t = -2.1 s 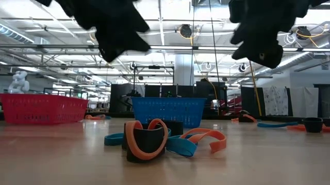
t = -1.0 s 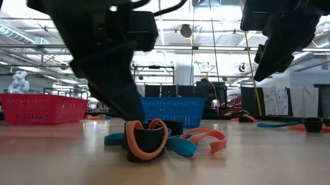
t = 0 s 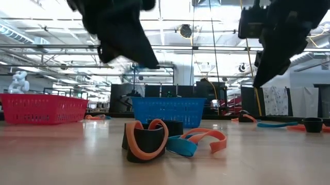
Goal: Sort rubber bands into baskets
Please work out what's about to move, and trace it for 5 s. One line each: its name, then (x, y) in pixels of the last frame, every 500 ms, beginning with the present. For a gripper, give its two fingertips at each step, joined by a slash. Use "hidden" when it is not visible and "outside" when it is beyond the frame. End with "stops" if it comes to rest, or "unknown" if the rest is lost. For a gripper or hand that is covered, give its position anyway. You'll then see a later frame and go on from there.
blue rubber band: (150, 68) (94, 48) (39, 64) hidden hidden hidden hidden hidden hidden hidden hidden
blue rubber band: (105, 118) (105, 118) (105, 118) (105, 118) (105, 118) (105, 118) (105, 118) (105, 118) (105, 118) (107, 114) (112, 108)
robot's left gripper: (155, 67)/(155, 67) (98, 43)/(98, 43) (55, 62)/(55, 62) (45, 91)/(45, 91) (45, 88)/(48, 86) (84, 62)/(88, 57) (110, 86)/(114, 83) (103, 105)/(108, 104) (105, 116)/(110, 115) (106, 120)/(110, 119) (115, 110)/(116, 110)
robot's right gripper: (256, 82)/(255, 87) (266, 100)/(269, 102) (261, 100)/(267, 102) (259, 101)/(266, 102) (266, 111)/(272, 112) (270, 124)/(277, 126) (269, 124)/(275, 125) (275, 134)/(282, 134) (277, 132)/(279, 132) (280, 133)/(280, 133) (278, 132)/(278, 132)

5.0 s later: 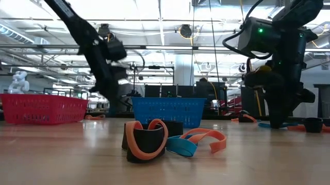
blue rubber band: (112, 108) (96, 78) (61, 85) (45, 94) hidden hidden hidden hidden hidden hidden hidden
blue rubber band: (277, 125) (277, 125) (274, 123) (257, 103) (230, 68) (212, 40) (211, 20) (214, 11) (218, 4) stops
robot's left gripper: (117, 107)/(117, 107) (100, 73)/(100, 73) (60, 72)/(60, 72) (46, 93)/(46, 92) (50, 95)/(51, 92) (72, 82)/(74, 75) (142, 4)/outside outside outside outside outside
robot's right gripper: (277, 132)/(277, 132) (272, 129)/(272, 129) (266, 123)/(266, 123) (254, 101)/(254, 101) (222, 61)/(222, 61) (206, 31)/(206, 31) (206, 11)/(206, 11) outside outside outside outside

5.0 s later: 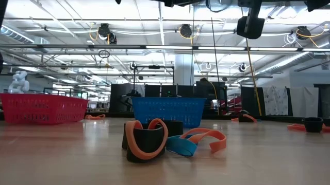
blue rubber band: (219, 3) (205, 1) (135, 26) (79, 59) (62, 85) (60, 96) hidden hidden hidden hidden hidden
robot's left gripper: outside outside (135, 23)/(135, 22) (79, 65)/(79, 65) (64, 89)/(63, 89) (66, 93)/(66, 93) (62, 101)/(62, 101) (65, 102)/(64, 102) (80, 81)/(76, 80) (152, 4)/outside outside
robot's right gripper: outside outside outside outside outside outside outside outside outside outside (272, 27)/(272, 27)

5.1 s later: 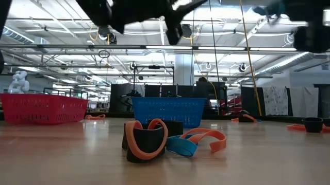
blue rubber band: (268, 12) (233, 5) (229, 7) (226, 8) (226, 7) (211, 12) (136, 40) (74, 65) (62, 79) (62, 85) (69, 85)
robot's left gripper: outside (223, 10)/outside (226, 6)/outside (225, 24)/(227, 4) (226, 15)/(226, 14) (214, 1)/(214, 1) (134, 44)/(134, 44) (63, 61)/(63, 61) (38, 80)/(38, 80) (57, 81)/(57, 81) (63, 80)/(63, 80)
robot's right gripper: (260, 16)/(260, 16) (227, 8)/(227, 8) (221, 14)/(221, 14) (220, 15)/(220, 15) (220, 15)/(220, 15) (218, 14)/(220, 22) (231, 54)/(238, 63) (238, 87)/(246, 92) (249, 106)/(258, 108) (250, 113)/(260, 114) (253, 123)/(260, 124)

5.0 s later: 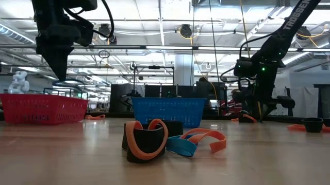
blue rubber band: (255, 120) (253, 112) (250, 93) (232, 65) (214, 36) (201, 18) (195, 14) (186, 16) (162, 35) (88, 54) (53, 70)
robot's left gripper: (63, 80)/(63, 80) (64, 80)/(66, 79) (82, 76)/(84, 73) (163, 10)/outside (193, 20)/(192, 4) (194, 18)/(194, 2) (194, 14)/(194, 4) (194, 9)/(194, 9) (165, 33)/(165, 33) (76, 58)/(76, 58) (50, 80)/(50, 80)
robot's right gripper: (253, 123)/(260, 124) (256, 120)/(256, 120) (247, 91)/(247, 91) (221, 58)/(221, 58) (207, 28)/(207, 28) (199, 13)/(199, 13) (190, 10)/(190, 10) (190, 8)/(190, 11) (187, 14)/(191, 28) (184, 17)/(188, 32) outside/(224, 20)

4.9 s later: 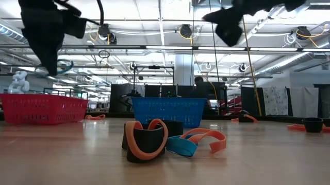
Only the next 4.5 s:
blue rubber band: (55, 68) (48, 80) (48, 80) (52, 80) (53, 80) hidden hidden hidden hidden hidden
robot's left gripper: (54, 76)/(54, 76) (47, 87)/(47, 87) (46, 87)/(46, 87) (51, 87)/(51, 87) (52, 87)/(51, 87) (52, 87)/(50, 87) (87, 66)/(85, 64) outside outside outside
robot's right gripper: outside/(204, 18) outside outside outside outside outside outside outside outside outside

